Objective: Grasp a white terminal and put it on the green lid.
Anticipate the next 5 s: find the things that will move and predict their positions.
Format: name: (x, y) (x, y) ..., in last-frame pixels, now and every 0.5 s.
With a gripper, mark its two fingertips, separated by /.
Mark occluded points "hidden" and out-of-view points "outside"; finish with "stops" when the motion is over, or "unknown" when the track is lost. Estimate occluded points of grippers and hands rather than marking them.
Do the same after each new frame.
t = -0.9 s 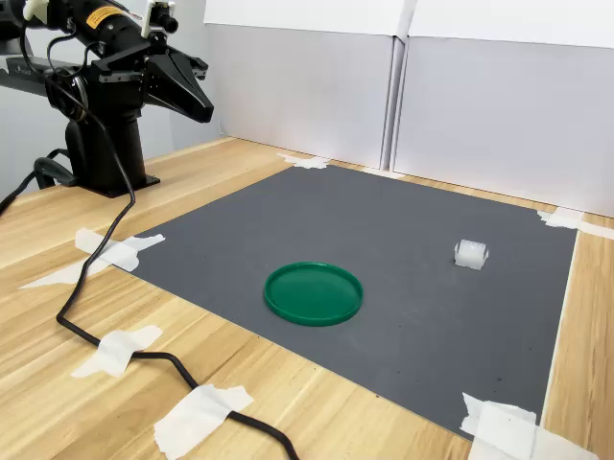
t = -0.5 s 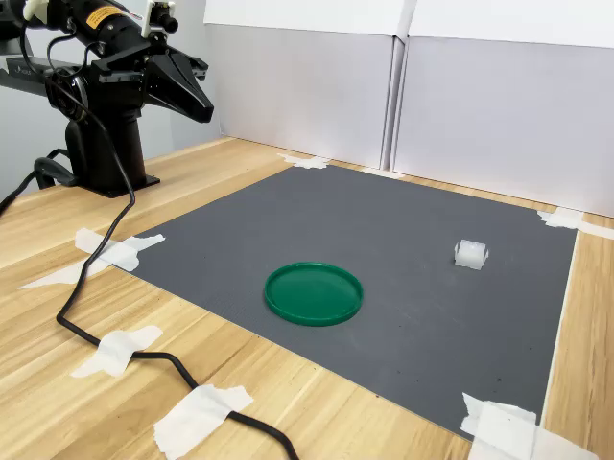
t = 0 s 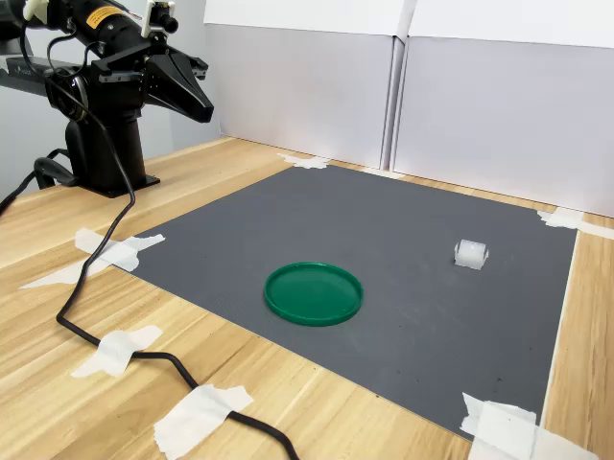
black robot gripper: (204, 120)/(209, 117) (205, 120)/(210, 117) (207, 103)/(212, 100) (224, 73)/(229, 70) (294, 60)/(298, 57) (333, 119)/(339, 112) (372, 178)/(381, 167) (406, 230)/(417, 214) (419, 256)/(437, 230) (435, 267)/(454, 237) (448, 271)/(467, 240)

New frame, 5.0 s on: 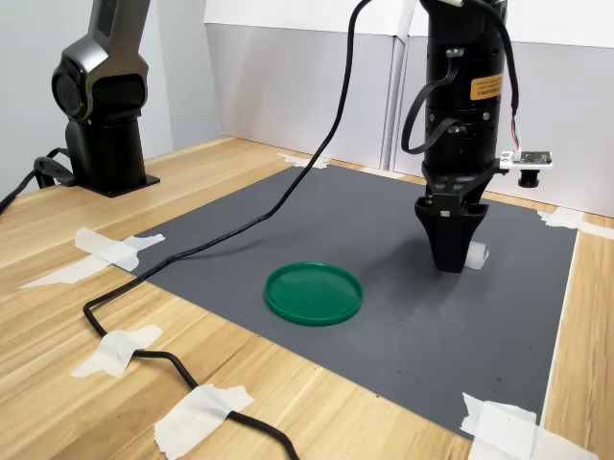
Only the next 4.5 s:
white plastic terminal: (471, 254) (471, 254) (471, 254) (471, 257) (466, 235) (394, 219) (303, 251) (287, 274) (280, 283) (280, 283)
black robot gripper: (448, 271)/(467, 240) (455, 277)/(473, 246) (462, 275)/(475, 252) (465, 270)/(472, 256) (459, 245)/(466, 233) (384, 226)/(395, 215) (298, 250)/(313, 236) (305, 229)/(326, 211) (275, 143)/(289, 132) (233, 96)/(239, 92)

